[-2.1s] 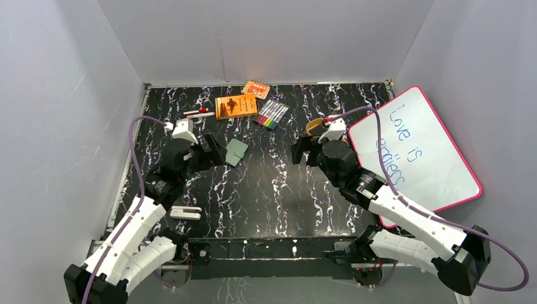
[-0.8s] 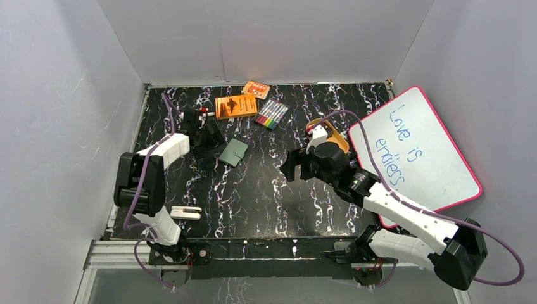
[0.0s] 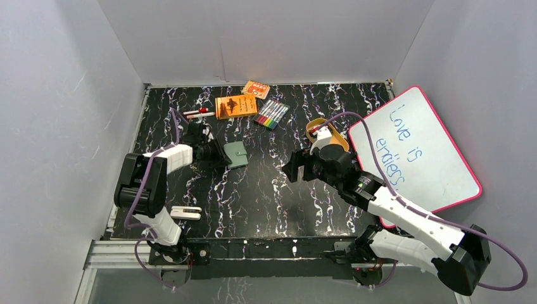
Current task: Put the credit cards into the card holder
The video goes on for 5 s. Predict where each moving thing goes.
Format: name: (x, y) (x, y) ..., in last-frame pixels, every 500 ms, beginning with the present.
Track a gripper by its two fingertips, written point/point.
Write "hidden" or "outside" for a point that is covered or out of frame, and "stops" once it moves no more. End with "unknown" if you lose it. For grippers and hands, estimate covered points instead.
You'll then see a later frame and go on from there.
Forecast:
green card holder: (236, 155) (238, 159) (239, 160) (239, 160) (238, 160) (235, 160) (236, 160) (237, 161) (240, 163) (252, 187) (254, 192)
robot's left gripper: (227, 164)/(232, 162) (231, 175)/(238, 171) (219, 169)/(230, 162) (219, 169)/(229, 162) (221, 169)/(230, 161) (226, 179)/(234, 173) (217, 167)/(229, 157) (221, 162)/(232, 153) (229, 163)/(232, 160) (241, 196)/(245, 193) (238, 187)/(246, 183)
robot's right gripper: (283, 167)/(302, 162) (270, 176)/(287, 173) (257, 161)/(269, 161) (249, 157)/(259, 158) (246, 164)/(252, 164) (250, 175)/(250, 175) (257, 181)/(262, 181) (243, 167)/(248, 168) (243, 167)/(247, 168) (263, 197)/(267, 197) (265, 192)/(272, 191)

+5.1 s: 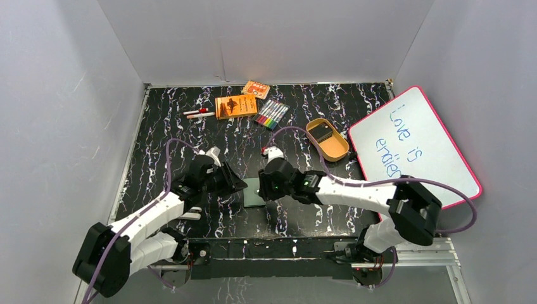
robot's left gripper: (241, 188)/(247, 185) (242, 197)/(244, 196) (245, 193)/(247, 192) (246, 198)/(247, 197) (246, 198)/(247, 197) (246, 198)/(247, 197) (246, 198)/(247, 197) (245, 199)/(246, 198) (242, 194)/(248, 190) (253, 193)/(255, 192) (257, 195)/(258, 194)
robot's right gripper: (260, 193)/(267, 191) (253, 191)/(259, 188) (255, 190)/(262, 187) (253, 193)/(261, 189) (254, 193)/(261, 189) (259, 191)/(259, 190) (260, 190)/(260, 190) (269, 189)/(269, 189) (271, 190)/(271, 190) (265, 192)/(265, 192) (264, 193)/(264, 193)

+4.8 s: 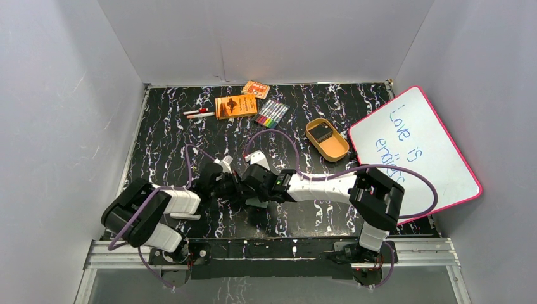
green card holder: (258, 194) (258, 195) (260, 193) (268, 200) (270, 201) (277, 203) (284, 204) stops
robot's left gripper: (257, 194)/(258, 193) (257, 194)/(258, 194) (254, 192)/(261, 187) (245, 192)/(257, 186) (252, 196)/(263, 190) (260, 194)/(270, 189) (263, 195)/(271, 191) (269, 198)/(272, 197) stops
robot's right gripper: (263, 192)/(263, 192) (268, 193)/(268, 193) (273, 189)/(273, 189) (268, 187)/(268, 187) (282, 192)/(282, 192) (310, 202)/(310, 202) (317, 212)/(317, 212) (316, 214)/(316, 214) (314, 214)/(320, 215) (293, 193)/(306, 192) (298, 209)/(306, 209)

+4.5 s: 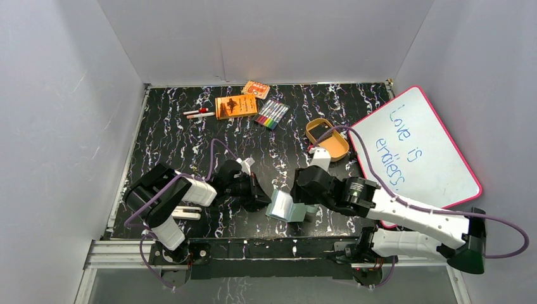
green card holder: (288, 207) (285, 206) (284, 206) (286, 206) (285, 204) (275, 200) (268, 198) stops
robot's left gripper: (270, 201)/(271, 201) (267, 201)/(272, 200) (266, 201)/(271, 200) (273, 199)/(276, 198) (274, 199)/(275, 199) (259, 192)/(260, 192) (252, 194)/(253, 194) stops
robot's right gripper: (291, 193)/(304, 192) (298, 209)/(306, 209) (292, 206)/(299, 206) (293, 206)/(299, 206) (293, 206)/(299, 206) (285, 190)/(296, 190) (261, 190)/(273, 189) (251, 196)/(264, 194) (253, 199)/(265, 197) (262, 198)/(272, 197) (261, 198)/(272, 196)

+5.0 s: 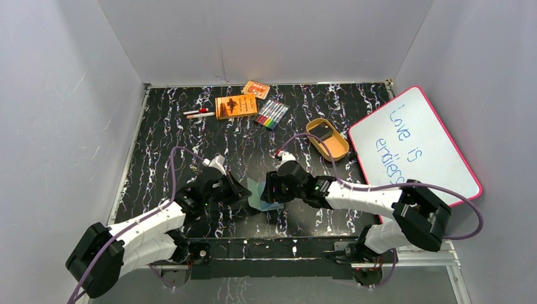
robot's left gripper: (250, 193)/(251, 192) (250, 194)/(251, 193) (249, 196)/(250, 196) (244, 200)/(249, 197) (245, 184)/(257, 179) (268, 187)/(269, 186) (253, 201)/(254, 201) (253, 200)/(254, 200) (254, 199)/(256, 199) (257, 196)/(258, 196) (251, 194)/(262, 191)
robot's right gripper: (261, 197)/(272, 196) (266, 194)/(275, 194) (266, 192)/(277, 192) (273, 198)/(276, 198) (273, 197)/(274, 197) (272, 196)/(273, 196) (267, 200)/(275, 200) (274, 195)/(278, 196) stops

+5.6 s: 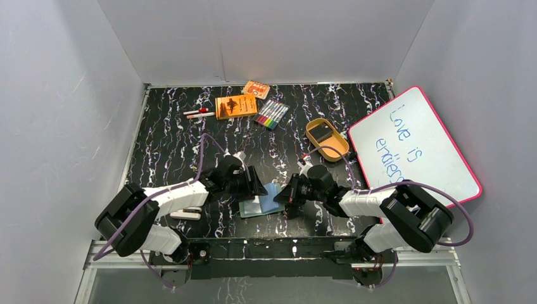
robot's left gripper: (255, 197)/(267, 193) (260, 196)/(272, 192) (264, 196)/(269, 194) (262, 197)/(266, 196) (262, 198)/(265, 197) (254, 197)/(264, 195) (255, 188)/(268, 185) (262, 195)/(267, 195) (257, 202)/(260, 202) stops

